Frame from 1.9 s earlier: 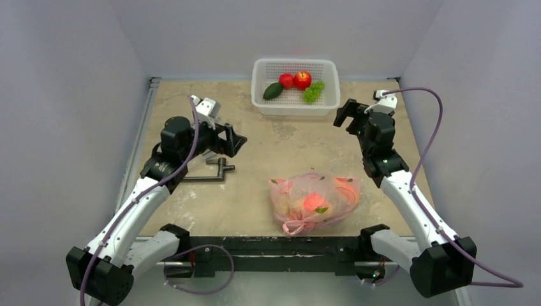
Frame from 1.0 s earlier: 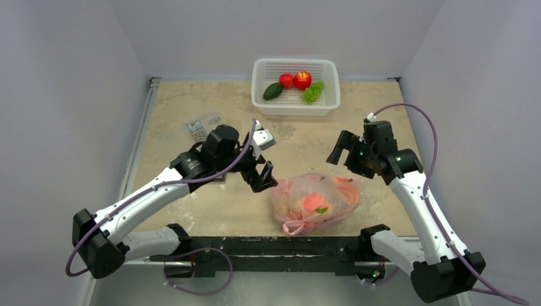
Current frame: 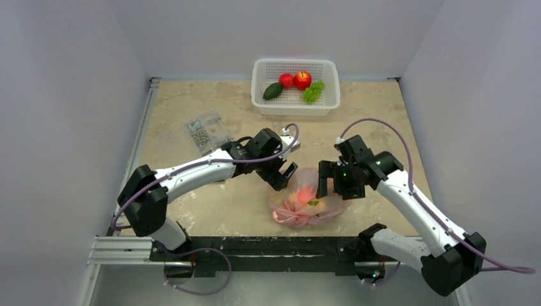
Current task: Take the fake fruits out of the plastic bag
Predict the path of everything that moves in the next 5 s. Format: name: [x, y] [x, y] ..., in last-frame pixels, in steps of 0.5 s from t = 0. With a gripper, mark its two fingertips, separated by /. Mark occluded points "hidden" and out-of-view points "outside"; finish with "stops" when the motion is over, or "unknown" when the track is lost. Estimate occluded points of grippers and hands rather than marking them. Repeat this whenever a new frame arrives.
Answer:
pink plastic bag: [309, 199] [295, 185] [283, 176] [290, 173] [287, 179] [281, 179] [278, 173] [276, 171] [274, 168] stops
robot's left gripper: [270, 170]/[286, 186] [262, 156]/[276, 179] [273, 182]/[278, 208] [282, 189]/[285, 198] [279, 181]/[279, 181] [272, 163]/[272, 163] [268, 157]/[268, 157] [265, 154]/[269, 156] [239, 133]/[254, 145] [257, 150]/[269, 165] [265, 157]/[265, 157]
robot's right gripper: [317, 195]/[340, 198] [300, 170]/[319, 174] [291, 159]/[311, 164] [311, 147]/[333, 151] [306, 167]/[324, 168] [303, 158]/[321, 156] [282, 166]/[302, 158] [277, 168]/[286, 164] [278, 165]/[278, 165] [273, 158]/[273, 158] [276, 160]/[285, 158]

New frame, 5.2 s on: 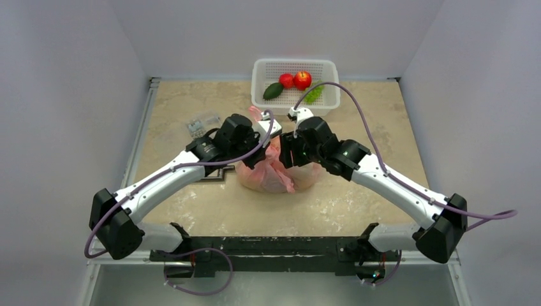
green netted melon: hidden hidden [277, 173] [276, 176] [272, 181] stops
round yellow fruit: hidden hidden [310, 172] [309, 176] [305, 184] stops
robot's left gripper: [265, 157]/[265, 157] [265, 158]/[265, 158] [250, 145]/[250, 145] [246, 136]/[264, 156] [259, 147]/[270, 160] [257, 151]/[257, 151] [246, 146]/[246, 146] [251, 150]/[251, 150] [251, 150]/[251, 150] [241, 145]/[259, 157] [251, 136]/[269, 151]
robot's right gripper: [279, 158]/[292, 154] [281, 157]/[282, 157] [314, 149]/[314, 149] [301, 158]/[301, 158] [294, 165]/[294, 165] [300, 160]/[300, 160] [313, 162]/[313, 162] [283, 162]/[301, 154] [278, 152]/[294, 145] [282, 148]/[282, 148] [285, 151]/[285, 151]

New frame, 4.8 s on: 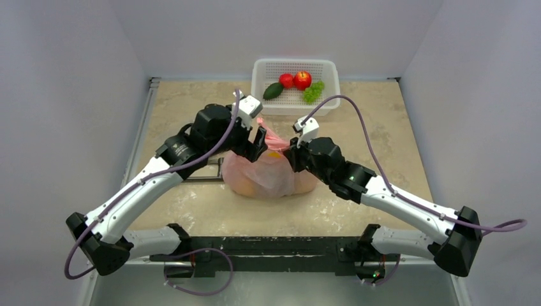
pink plastic bag: [269, 167] [269, 167] [256, 157] [261, 161] [265, 164] [264, 166] [264, 166] [262, 165] [259, 158] [260, 148] [262, 147]
green pear: hidden hidden hidden hidden [281, 143] hidden hidden hidden [260, 140] [260, 137] [261, 134]
green netted melon: [270, 179] [269, 179] [266, 170] [269, 167] [270, 164] [270, 165] [270, 166] [265, 171] [262, 165] [261, 152] [261, 151]
long yellow fruit: [273, 156] hidden hidden hidden hidden hidden hidden [250, 156] [248, 154] hidden hidden
robot's left gripper: [247, 133]/[266, 147] [255, 140]/[256, 140] [223, 139]/[223, 139] [252, 155]/[252, 155] [238, 142]/[258, 150] [264, 146]/[282, 169] [253, 137]/[274, 159] [258, 127]/[276, 148] [263, 142]/[263, 142] [238, 126]/[238, 126] [255, 152]/[255, 152]
robot's right gripper: [284, 152]/[284, 152] [286, 149]/[286, 149] [284, 115]/[284, 115] [282, 121]/[285, 121] [290, 133]/[314, 128] [274, 133]/[294, 122] [263, 128]/[267, 125] [262, 119]/[262, 119] [263, 111]/[263, 111] [267, 77]/[267, 77] [270, 91]/[285, 95]

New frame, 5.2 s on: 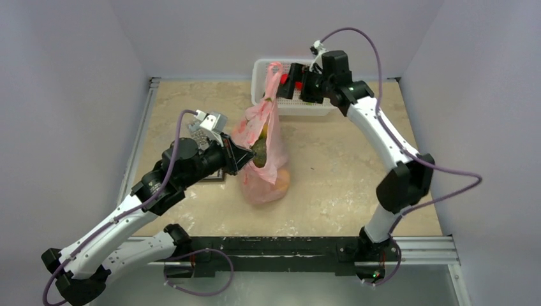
pink plastic bag: [262, 148] [262, 149] [262, 149] [263, 150] [267, 150] [270, 151] [270, 152] [270, 154] [270, 155] stops
green netted melon: [261, 152] [262, 154] [263, 155] [266, 156] [272, 154] [272, 154] [271, 155] [271, 156] [271, 158] stops
robot's left gripper: [255, 153]/[255, 153] [248, 149]/[263, 158] [248, 121]/[271, 129] [248, 139]/[258, 144] [242, 135]/[242, 135] [256, 127]/[256, 127] [256, 128]/[256, 128] [256, 131]/[256, 131] [252, 133]/[252, 133] [248, 138]/[248, 138] [247, 143]/[247, 143]
robot's right gripper: [278, 93]/[297, 96] [260, 149]/[281, 147] [264, 153]/[277, 152] [272, 162]/[276, 161] [295, 169]/[295, 169] [285, 150]/[292, 148] [275, 149]/[289, 132] [257, 205]/[257, 205] [264, 221]/[271, 207] [276, 204]/[285, 189] [260, 156]/[267, 151]

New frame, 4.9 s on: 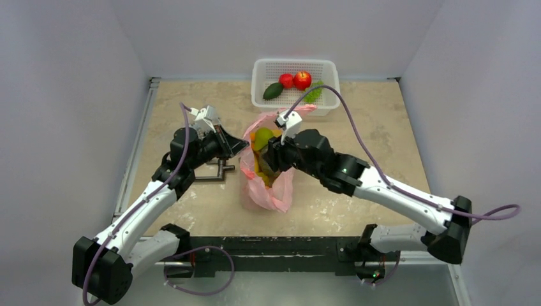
green pear: [263, 138] hidden hidden hidden hidden hidden [259, 154] [257, 134] [278, 82] [308, 68] [298, 89]
robot's left gripper: [248, 143]/[248, 143] [246, 145]/[246, 145] [244, 148]/[244, 148] [244, 151]/[244, 151] [243, 152]/[243, 152] [238, 149]/[238, 149] [237, 145]/[237, 145] [237, 149]/[237, 149] [242, 147]/[242, 147] [233, 145]/[233, 145] [232, 145]/[232, 145]
robot's right gripper: [261, 157]/[268, 152] [255, 153]/[264, 148] [253, 144]/[271, 134] [253, 139]/[269, 130] [251, 135]/[264, 127] [255, 143]/[268, 136] [254, 153]/[266, 145] [250, 139]/[262, 130] [266, 78]/[283, 74] [306, 57]/[321, 60] [290, 88]/[303, 89]

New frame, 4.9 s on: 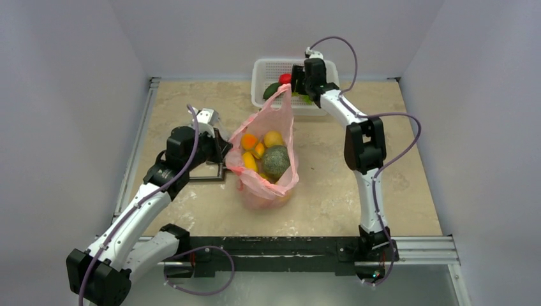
pink plastic bag: [265, 153] [265, 154] [265, 154] [266, 157] [267, 159] [266, 163] [263, 169] [260, 175] [260, 174] [261, 174] [264, 178]
green pear: [299, 89] [287, 93] [282, 95] stops
long yellow fruit: [250, 162] [250, 162] [250, 162] [250, 163] [250, 163] [250, 166] [251, 177] [251, 186] stops
robot's left gripper: [231, 144]/[231, 144] [237, 147]/[237, 147] [238, 149]/[238, 149] [242, 154]/[242, 154] [243, 156]/[243, 156] [242, 156]/[242, 156] [242, 161]/[242, 161] [239, 183]/[239, 183] stops
robot's right gripper: [291, 84]/[304, 86] [287, 86]/[307, 87] [308, 101]/[330, 107] [295, 162]/[306, 155] [266, 182]/[270, 179] [259, 191]/[262, 188] [255, 208]/[259, 204] [248, 206]/[257, 198] [248, 202]/[260, 192] [254, 205]/[267, 193] [258, 211]/[272, 198]

